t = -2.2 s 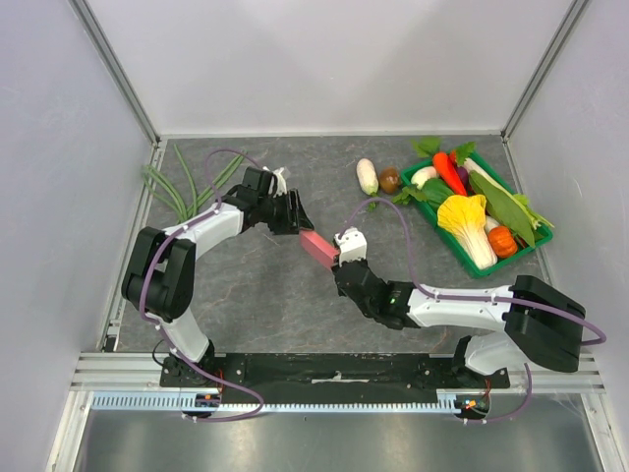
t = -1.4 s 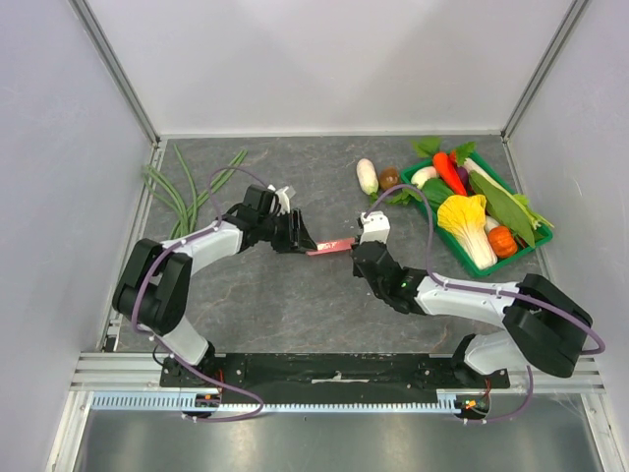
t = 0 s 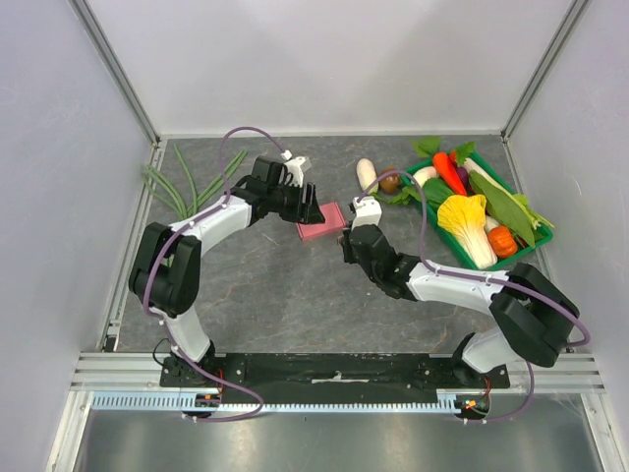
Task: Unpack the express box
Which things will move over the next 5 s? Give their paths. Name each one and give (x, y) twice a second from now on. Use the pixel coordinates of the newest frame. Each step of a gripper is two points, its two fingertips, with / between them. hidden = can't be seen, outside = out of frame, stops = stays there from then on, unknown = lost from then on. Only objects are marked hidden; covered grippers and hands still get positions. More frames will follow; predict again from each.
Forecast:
pink express box: (320, 221) (319, 221) (319, 221) (318, 225) (324, 238) (324, 239) (324, 239) (323, 239) (326, 237) stops
yellow utility knife: (346, 242) (349, 239) (349, 227) (352, 218) (356, 216) (355, 225) (354, 230) (354, 230) (356, 230) (360, 231) (370, 226)
robot's left gripper: (310, 217)/(324, 221) (308, 197)/(325, 201) (313, 197)/(330, 204) (311, 217)/(323, 220) (307, 246)/(318, 243) (305, 245)/(319, 241) (306, 243)/(319, 238) (306, 242)/(320, 237) (310, 244)/(324, 238) (326, 245)/(331, 242) (318, 230)/(323, 231)
robot's right gripper: (345, 238)/(345, 238) (348, 234)/(348, 234) (350, 215)/(351, 215) (348, 214)/(348, 214) (351, 215)/(352, 215) (348, 224)/(349, 224) (349, 229)/(350, 229) (351, 229)/(351, 229) (352, 230)/(352, 230) (354, 230)/(355, 230) (368, 217)/(368, 217)

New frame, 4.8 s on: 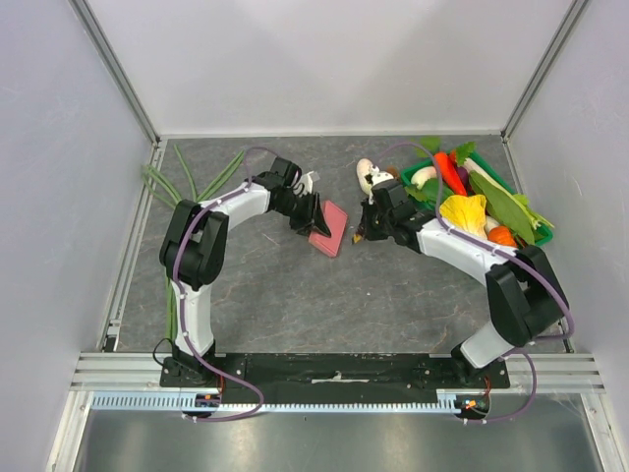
pink express box: (328, 228) (328, 244) (326, 253) (325, 256) (325, 257) (324, 259) (325, 261) stops
yellow utility knife: (364, 231) (379, 218) (384, 229) (383, 231) (378, 230) (378, 237) stops
robot's left gripper: (325, 238)/(330, 236) (318, 245)/(323, 250) (311, 257)/(321, 271) (320, 249)/(325, 257) (323, 252)/(327, 258) stops
robot's right gripper: (361, 230)/(361, 230) (376, 215)/(376, 215) (382, 226)/(383, 226) (375, 225)/(375, 225) (365, 226)/(365, 226) (371, 231)/(372, 231) (367, 237)/(367, 236) stops

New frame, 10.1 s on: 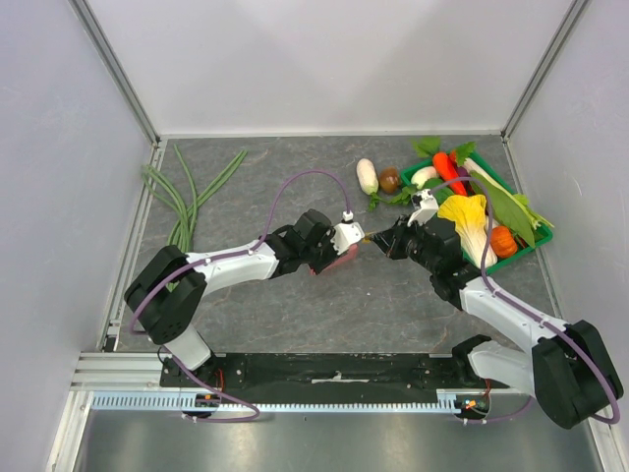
pink express box: (334, 258) (334, 257) (333, 258) (331, 259) (331, 258) (331, 258) (331, 256) (331, 255) (321, 257) (311, 262) (304, 267)
yellow utility knife: (381, 237) (385, 248) (384, 237) (382, 222) (369, 222) (366, 241) (366, 245) stops
robot's left gripper: (329, 254)/(332, 261) (329, 253)/(333, 260) (324, 247)/(336, 268) (328, 216)/(345, 242) (307, 190)/(335, 214) (305, 207)/(329, 224) (328, 267)/(337, 277) (316, 272)/(324, 275) (307, 260)/(314, 260) (301, 263)/(305, 261) (261, 267)/(271, 261)
robot's right gripper: (372, 237)/(372, 237) (376, 247)/(376, 247) (391, 226)/(391, 226) (377, 221)/(377, 221) (361, 220)/(366, 222) (380, 221)/(402, 228) (359, 208)/(362, 208) (335, 228)/(337, 228) (336, 248)/(337, 247) (315, 254)/(316, 253) (307, 256)/(313, 255)

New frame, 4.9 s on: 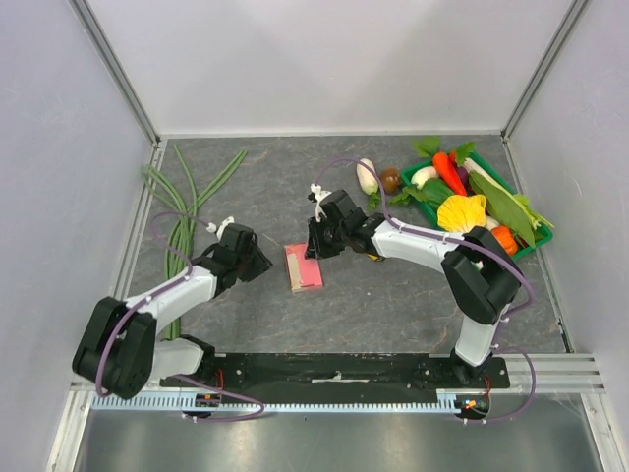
pink express box: (304, 267) (304, 267) (304, 267) (303, 267) (300, 266) (299, 265) (298, 265) (298, 265) (296, 262) (293, 256) (294, 256)
robot's left gripper: (263, 269)/(271, 264) (277, 272)/(287, 266) (285, 271)/(289, 269) (283, 273)/(287, 271) (278, 271)/(281, 270) (282, 272)/(283, 272) (283, 275)/(284, 275) (286, 274)/(286, 274) (283, 264)/(283, 264) (284, 257)/(284, 257) (284, 257)/(284, 257)
robot's right gripper: (307, 255)/(310, 255) (311, 259)/(324, 255) (315, 262)/(321, 259) (314, 261)/(317, 260) (312, 261)/(315, 260) (312, 260)/(314, 260) (313, 259)/(315, 258) (314, 258)/(317, 257) (316, 246)/(329, 242) (293, 242)/(311, 234) (297, 248)/(310, 242)

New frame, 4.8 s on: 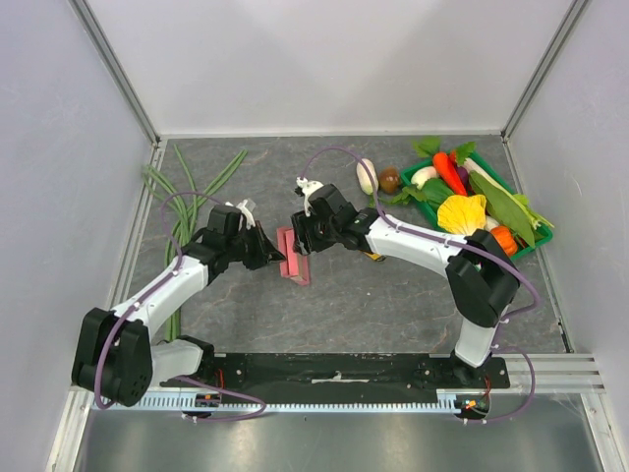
pink express box: (293, 256) (295, 256) (297, 255) (298, 255) (298, 256) (297, 262) (294, 264) (289, 264) (285, 263) (282, 259) (276, 251)
orange tube with white cap: hidden (293, 259) (297, 258) (297, 258) (296, 259) (298, 266) (293, 267) (286, 267) (282, 266) (283, 255) (291, 234)
robot's left gripper: (284, 258)/(284, 258) (283, 257)/(283, 257) (280, 253)/(280, 253) (280, 253)/(280, 253) (279, 252)/(279, 252) (277, 261)/(277, 261) (275, 263)/(275, 263) (272, 261)/(272, 261) (270, 261)/(270, 261) (261, 260)/(261, 260) (257, 252)/(257, 252)
robot's right gripper: (295, 249)/(310, 242) (306, 250)/(317, 245) (322, 254)/(335, 249) (312, 242)/(325, 237) (302, 260)/(312, 256) (294, 265)/(306, 262) (292, 266)/(299, 264) (288, 271)/(296, 269) (285, 268)/(285, 268) (286, 259)/(286, 259) (292, 235)/(292, 235)

